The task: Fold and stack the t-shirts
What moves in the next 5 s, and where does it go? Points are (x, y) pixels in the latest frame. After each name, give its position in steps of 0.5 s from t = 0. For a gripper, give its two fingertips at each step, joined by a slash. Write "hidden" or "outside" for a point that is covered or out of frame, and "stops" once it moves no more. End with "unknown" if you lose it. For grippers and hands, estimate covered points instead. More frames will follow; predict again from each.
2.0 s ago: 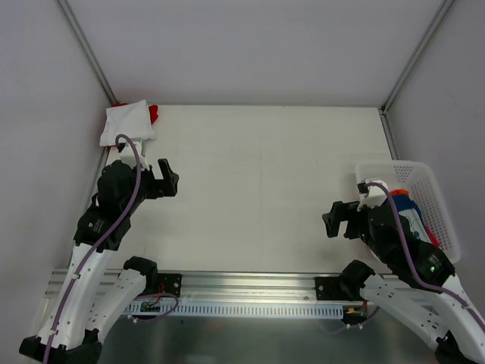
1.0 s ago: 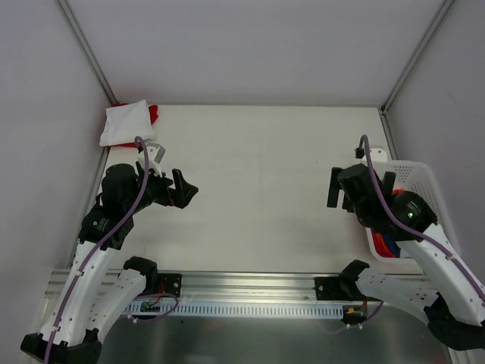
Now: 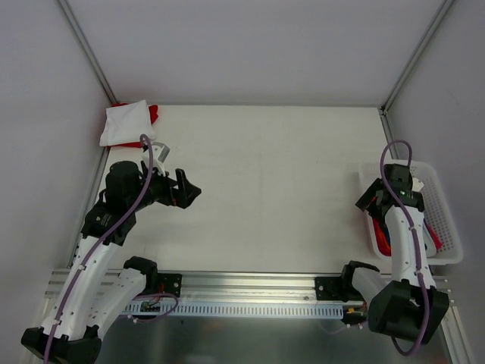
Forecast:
blue t-shirt: (405, 224) (404, 224) (404, 224) (403, 224) (403, 224) (403, 224) (378, 195) (329, 142) (221, 216) (247, 199) (288, 172)
robot's left gripper: (178, 182)/(201, 189) (180, 183)/(203, 190) (183, 184)/(205, 193) (186, 186)/(208, 195) (187, 186)/(209, 195) (187, 186)/(209, 196) (186, 186)/(209, 195) (186, 186)/(208, 194) (181, 183)/(205, 192) stops
robot's right gripper: (366, 210)/(391, 228) (379, 188)/(402, 209) (380, 200)/(403, 220) (387, 206)/(407, 227) (386, 208)/(399, 222) (389, 218)/(389, 218) (388, 203)/(388, 203) (351, 132)/(351, 132) (238, 157)/(238, 157) (294, 161)/(294, 161) (264, 176)/(264, 176)

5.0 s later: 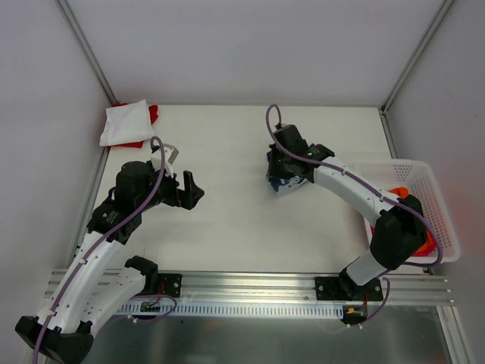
blue t-shirt: (288, 171) (282, 177) (276, 182) (271, 187) stops
robot's right gripper: (269, 174)/(269, 174) (267, 203)/(295, 201) (286, 179)/(311, 184) (281, 173)/(304, 179) (302, 170)/(325, 179) (301, 175)/(321, 183) (299, 177)/(318, 184) (300, 179)/(315, 184) (299, 179)/(317, 186) (301, 174)/(317, 179) (309, 176)/(309, 176)

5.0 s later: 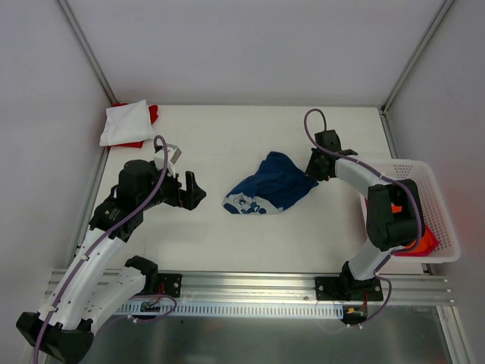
blue t-shirt: (271, 187) (267, 175) (234, 177) (239, 235) (266, 221) (293, 220) stops
robot's left gripper: (182, 184)/(206, 192) (182, 184)/(206, 192) (181, 183)/(205, 192) (183, 184)/(206, 193) (207, 178)/(230, 185) (228, 188)/(252, 198) (204, 215)/(230, 217) (214, 211)/(239, 210) (216, 211)/(241, 209) (212, 213)/(238, 211) (212, 214)/(237, 212)
robot's right gripper: (309, 176)/(309, 176) (281, 143)/(281, 143) (247, 153)/(247, 153) (259, 157)/(259, 157) (330, 154)/(330, 154) (360, 154)/(360, 154) (365, 159)/(365, 159) (362, 161)/(362, 161) (362, 163)/(362, 163) stops

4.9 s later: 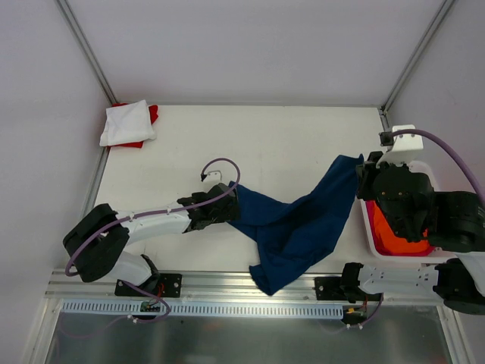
blue t-shirt: (293, 224) (293, 224) (293, 224) (294, 225) (293, 228) (255, 222) (250, 228) (225, 266) (236, 235) (240, 221) (245, 240)
robot's left gripper: (212, 214)/(237, 212) (214, 215)/(239, 213) (221, 214)/(234, 213) (228, 214)/(229, 213) (224, 209)/(225, 209) (171, 162)/(171, 162) (135, 182)/(135, 182) (56, 236)/(56, 237) (110, 214)/(111, 214) (75, 206)/(76, 206) (82, 212)/(82, 212)
robot's right gripper: (361, 164)/(361, 164) (362, 165)/(362, 165) (362, 167)/(362, 167) (361, 168)/(361, 168) (359, 172)/(359, 172) (358, 187)/(358, 187) (368, 179)/(368, 179) (338, 211)/(338, 211) (347, 161)/(347, 161) (374, 164)/(374, 164) (366, 177)/(366, 177)

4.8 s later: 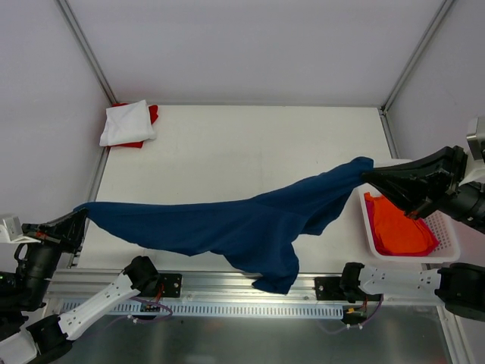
blue t-shirt: (238, 222) (252, 260) (267, 298) (273, 317) (261, 290) (249, 264) (245, 243) (249, 229) (246, 223) (239, 206) (234, 193)
robot's left gripper: (82, 208)/(83, 208) (70, 222)/(71, 222) (36, 297)/(36, 299) outside outside (131, 212)/(131, 213) (178, 166)/(179, 166) (179, 155)/(180, 155) (177, 142)/(178, 143) (173, 134)/(173, 134) (159, 121)/(160, 121)
robot's right gripper: (363, 169)/(363, 169) (381, 187)/(381, 187) (471, 249)/(471, 249) outside outside (380, 186)/(380, 186) (336, 152)/(336, 152) (320, 149)/(320, 149) (305, 140)/(305, 140) (307, 118)/(307, 118) (298, 113)/(301, 112)

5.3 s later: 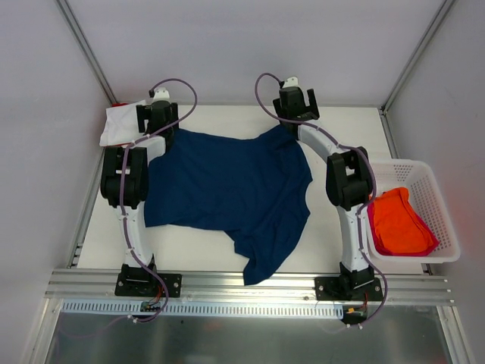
robot's left gripper: (143, 121)/(167, 119) (137, 116)/(165, 112) (145, 177)/(172, 171) (153, 194)/(178, 185) (154, 199)/(178, 190) (156, 199)/(180, 191) (158, 200)/(182, 192) (158, 199)/(182, 191) (159, 200)/(183, 192) (160, 199)/(185, 191) (162, 199)/(187, 192)
robot's right gripper: (292, 116)/(314, 110) (312, 114)/(341, 115) (302, 190)/(330, 197) (264, 231)/(294, 231) (237, 268)/(264, 263) (259, 284)/(270, 282) (241, 285)/(260, 279) (236, 284)/(255, 278) (235, 283)/(254, 277) (238, 281)/(248, 277) (207, 274)/(207, 274)

